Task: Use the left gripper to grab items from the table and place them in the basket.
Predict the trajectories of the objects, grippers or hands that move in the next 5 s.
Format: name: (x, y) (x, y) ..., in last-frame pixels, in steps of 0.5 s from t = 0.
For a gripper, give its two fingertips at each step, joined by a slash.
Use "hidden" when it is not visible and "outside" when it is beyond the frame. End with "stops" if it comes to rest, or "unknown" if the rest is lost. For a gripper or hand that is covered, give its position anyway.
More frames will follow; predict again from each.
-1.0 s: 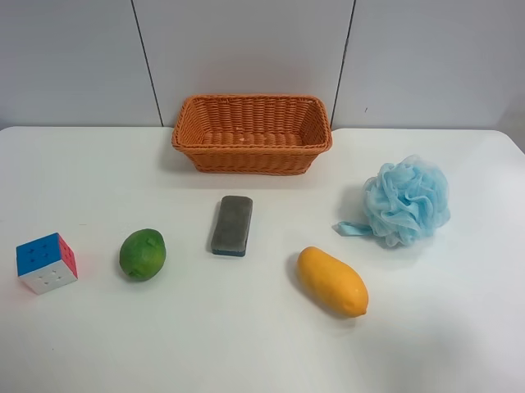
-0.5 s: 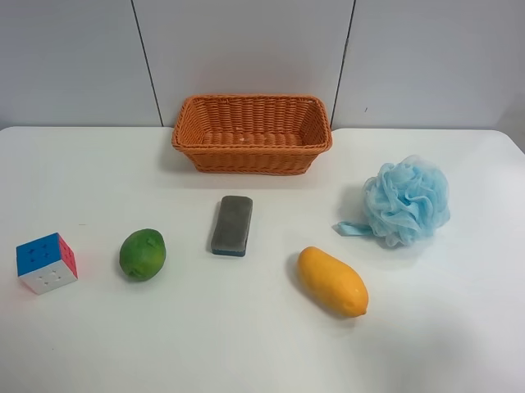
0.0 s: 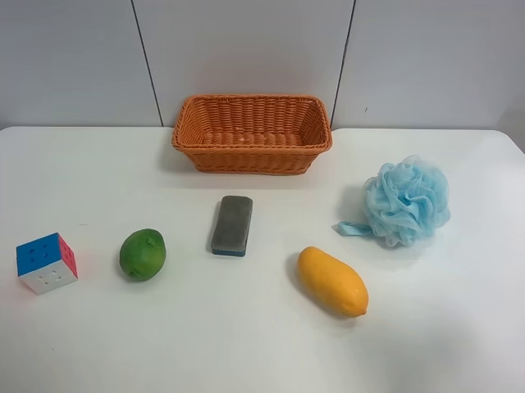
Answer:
green lime: (143, 255) (143, 255) (143, 255) (143, 255) (143, 255) (143, 255) (157, 221) (181, 161) (206, 101) (235, 104) (243, 117)
black left gripper: outside (0, 170)/(35, 174) (43, 200)/(111, 204) (78, 232)/(153, 236) (100, 256)/(171, 258) (116, 267)/(171, 267) (137, 233)/(179, 234) (164, 171)/(204, 172) (190, 109)/(228, 111) (219, 107)/(252, 108) (214, 106)/(256, 105)

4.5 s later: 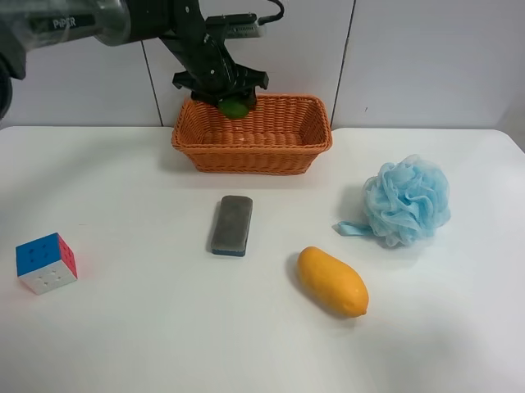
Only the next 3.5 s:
green lime: (235, 103) (242, 117) (250, 130) (253, 136) stops
black left gripper: (219, 107)/(252, 108) (214, 106)/(256, 105) (209, 105)/(261, 103) (153, 102)/(216, 105) (62, 97)/(139, 110) outside outside outside

